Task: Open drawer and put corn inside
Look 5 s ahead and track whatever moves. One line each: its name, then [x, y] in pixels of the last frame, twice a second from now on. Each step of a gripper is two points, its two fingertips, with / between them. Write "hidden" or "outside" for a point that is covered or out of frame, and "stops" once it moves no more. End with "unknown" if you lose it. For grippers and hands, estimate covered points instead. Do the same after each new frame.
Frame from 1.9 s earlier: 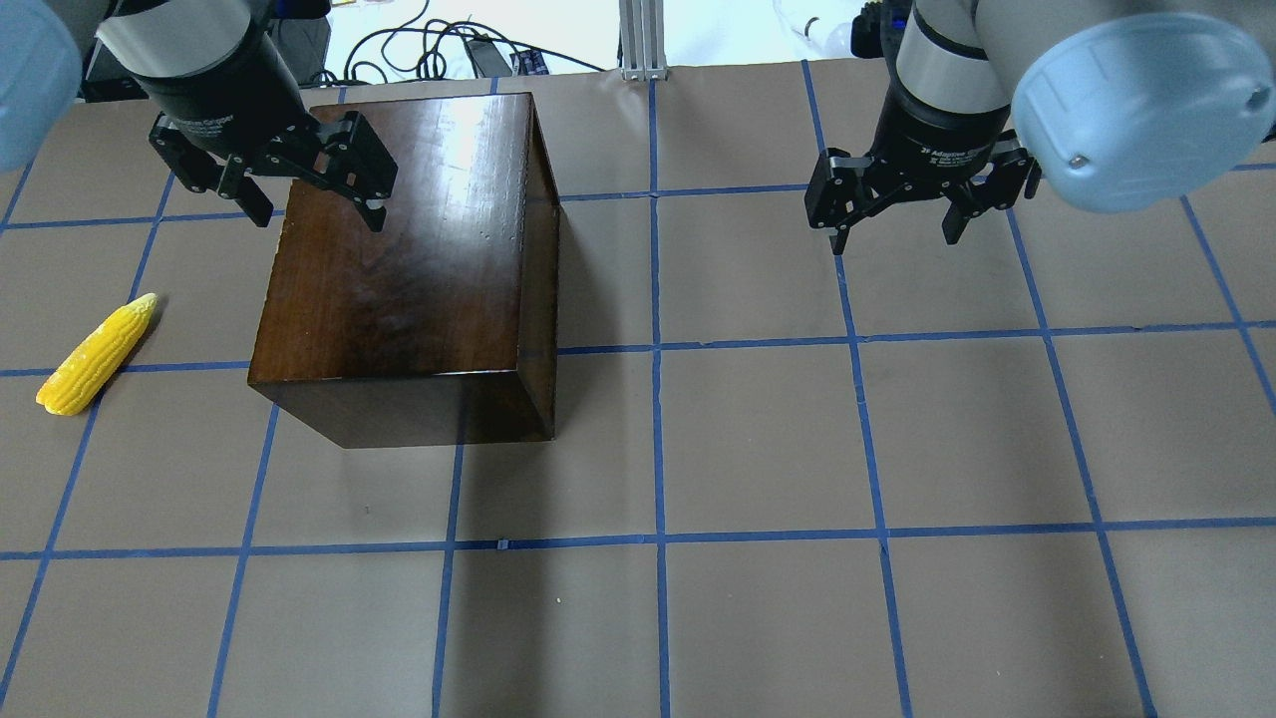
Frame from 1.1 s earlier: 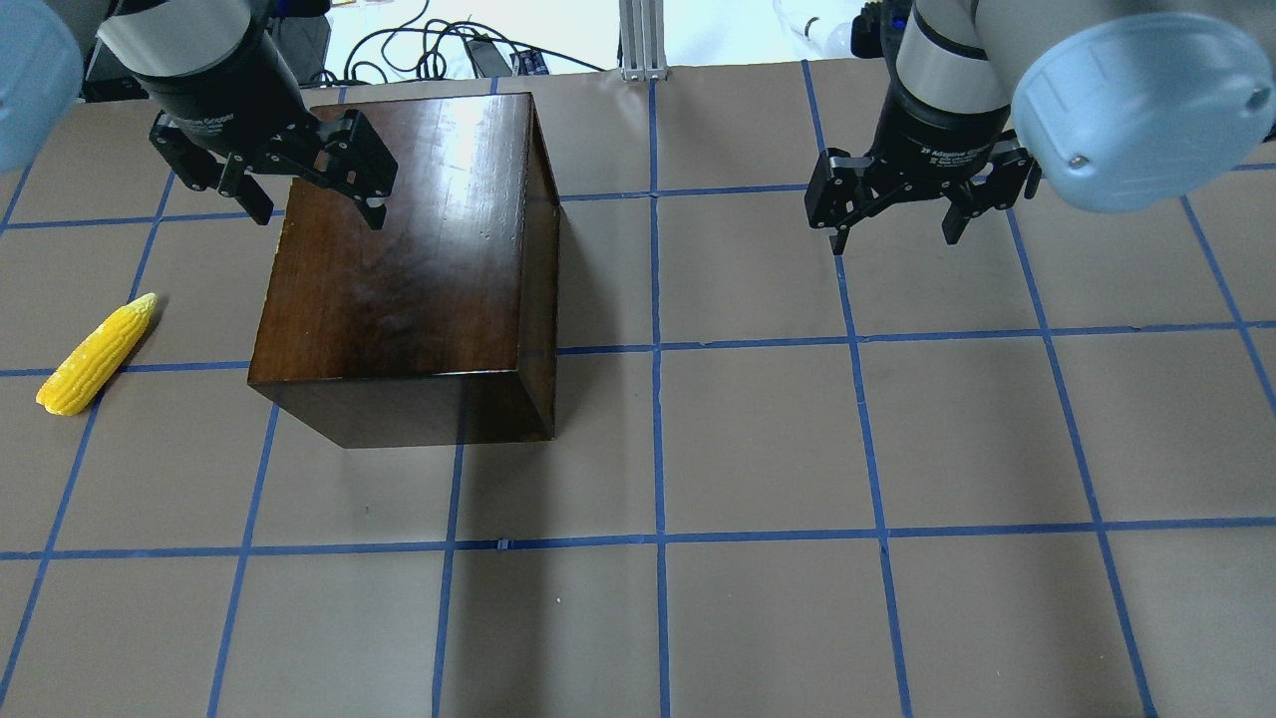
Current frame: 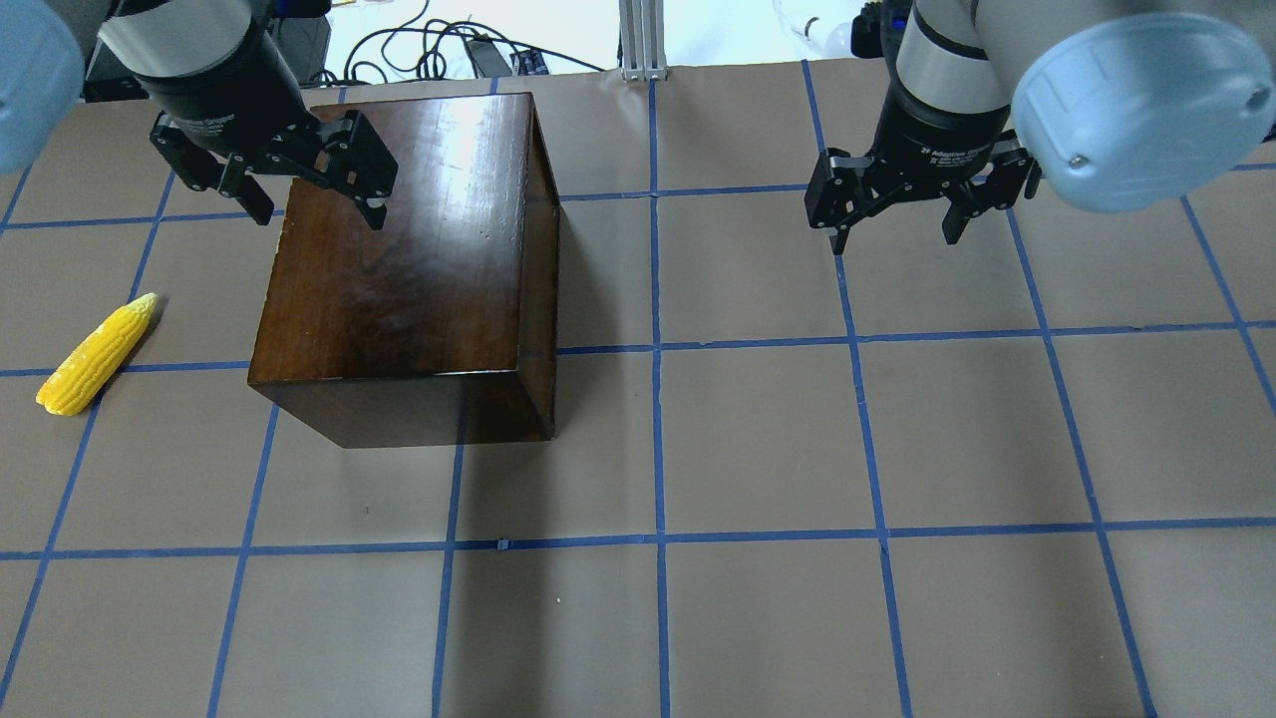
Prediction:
robot's left gripper: [274, 218]/[377, 221] [275, 218]/[378, 218] [280, 203]/[376, 191] [175, 212]/[266, 205] [127, 236]/[209, 235] [157, 243]/[228, 246] [172, 257]/[238, 255] [192, 259]/[253, 252] [208, 265]/[266, 255] [218, 270]/[274, 259] [228, 272]/[283, 262]

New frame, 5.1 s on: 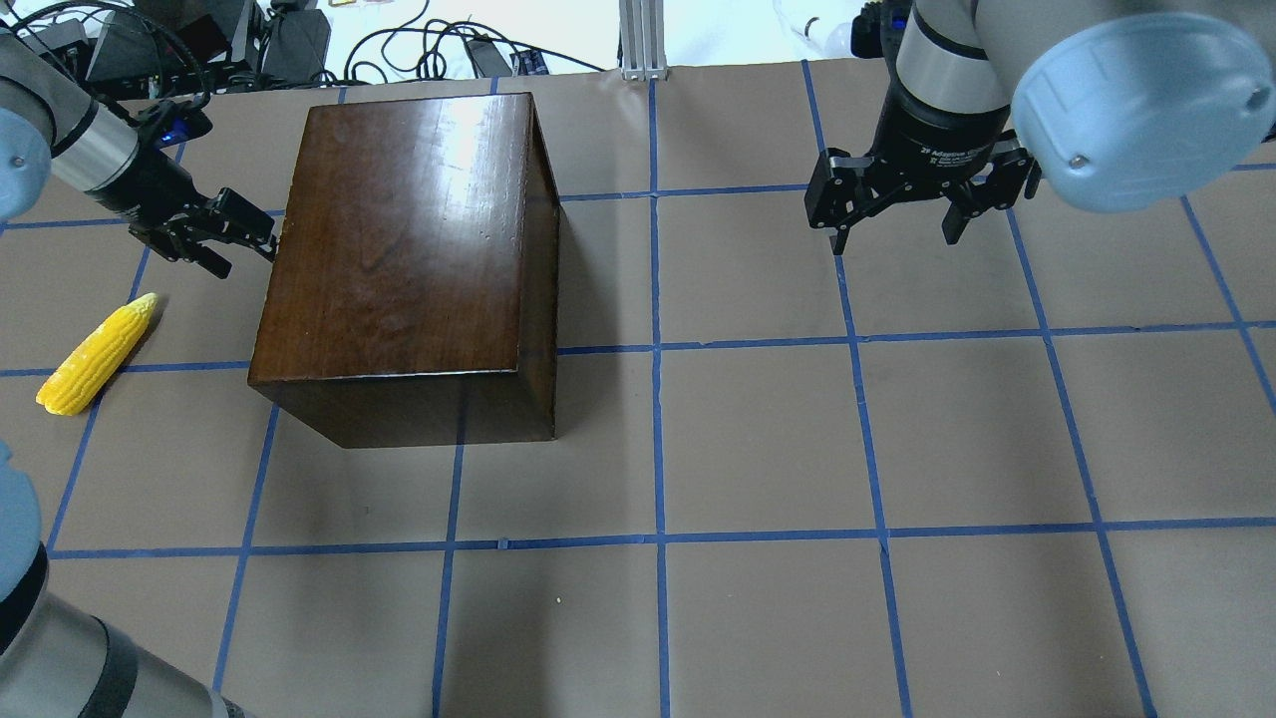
wooden drawer with pale interior: hidden hidden hidden hidden [363, 261] [345, 263] [322, 266] [309, 268] stops
robot's left gripper: [232, 272]/[285, 262] [238, 271]/[290, 262] [240, 272]/[292, 263] [231, 270]/[286, 256] [211, 273]/[267, 258] [187, 277]/[244, 261] [168, 282]/[226, 265] [150, 289]/[207, 271] [148, 289]/[205, 272] [145, 288]/[203, 270] [133, 286]/[193, 270]

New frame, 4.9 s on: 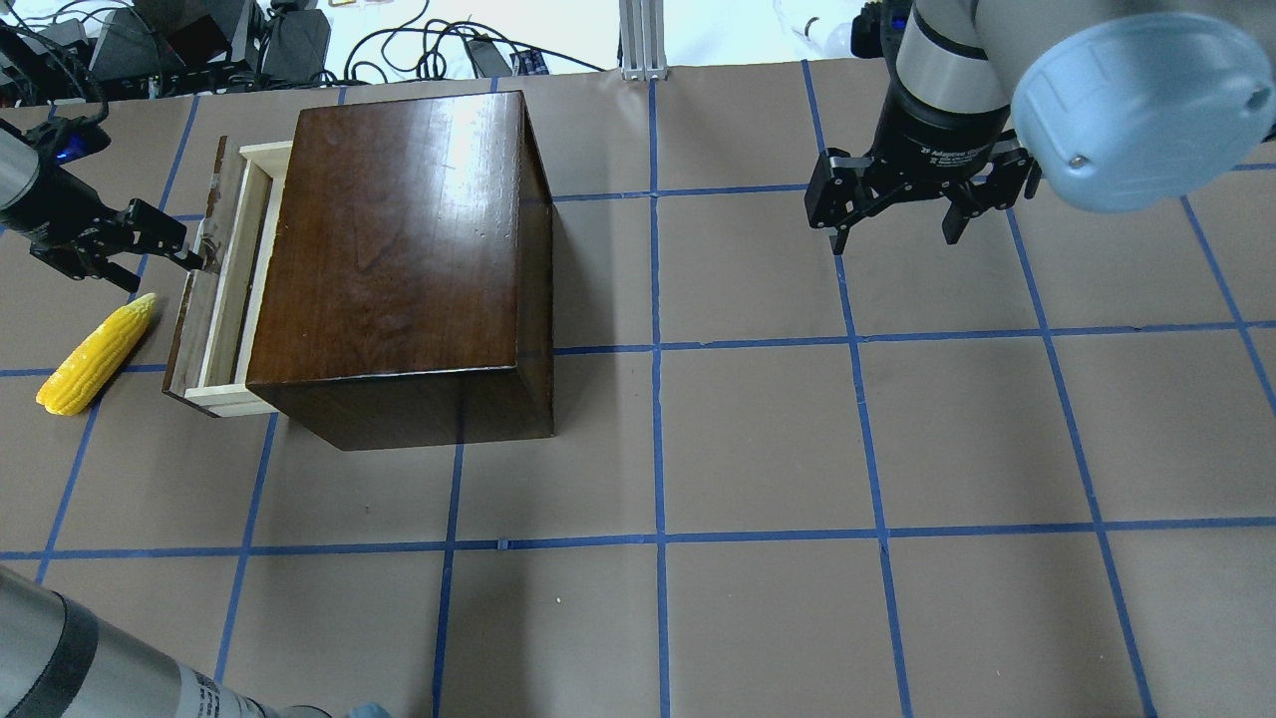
yellow corn cob: [96, 355] [96, 355] [96, 355] [96, 355] [96, 355] [96, 355] [96, 355] [92, 353] [86, 349] [77, 324] [52, 264]
robot's left gripper: [140, 286]/[198, 268] [112, 286]/[174, 276] [80, 296]/[139, 293] [61, 310]/[116, 323] [51, 328]/[98, 352] [53, 344]/[96, 371] [63, 349]/[103, 375] [75, 357]/[99, 372] [78, 357]/[89, 364] [58, 326]/[70, 333] [39, 273]/[51, 280]

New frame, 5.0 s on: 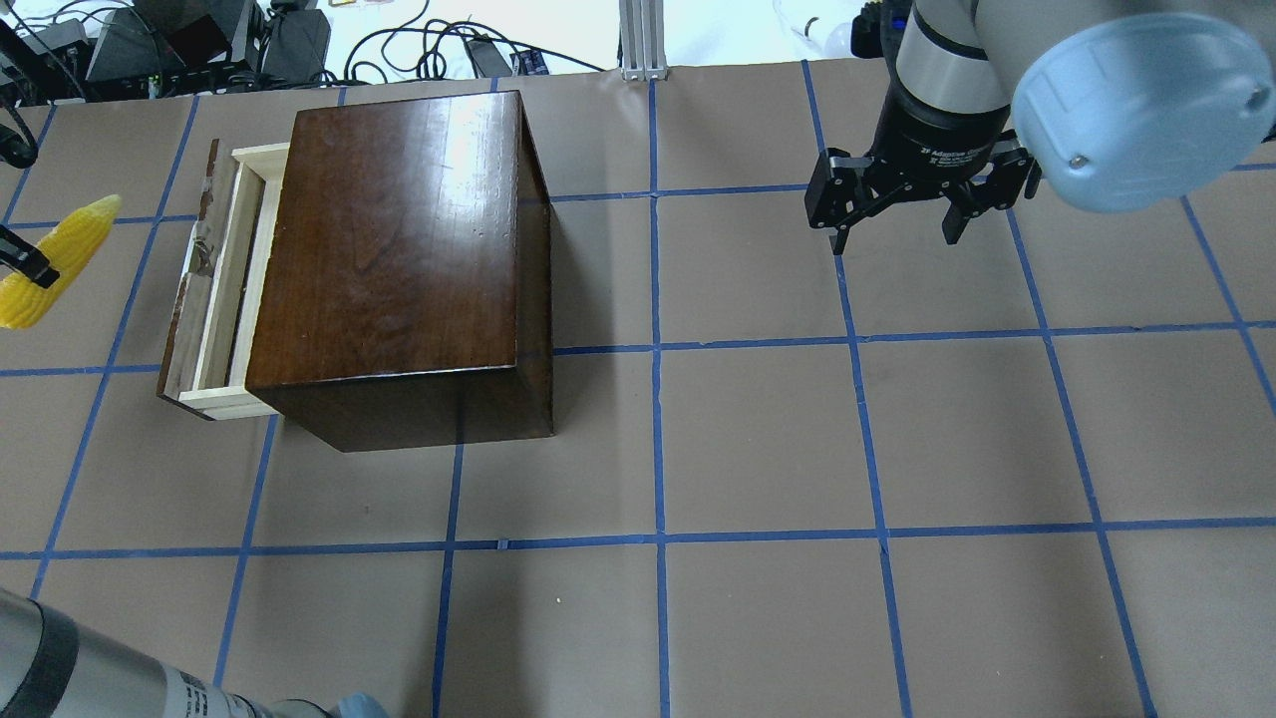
yellow corn cob: [52, 263] [82, 201] [134, 174] [174, 191] [206, 209] [231, 243] [250, 270] stops
robot's left gripper: [39, 273]/[51, 280] [70, 212]/[86, 217] [139, 192]/[158, 193] [188, 212]/[207, 210] [203, 230]/[221, 228] [201, 242]/[239, 238] [161, 228]/[244, 218] [141, 201]/[233, 193] [172, 185]/[276, 177] [268, 195]/[372, 193] [287, 185]/[391, 182]

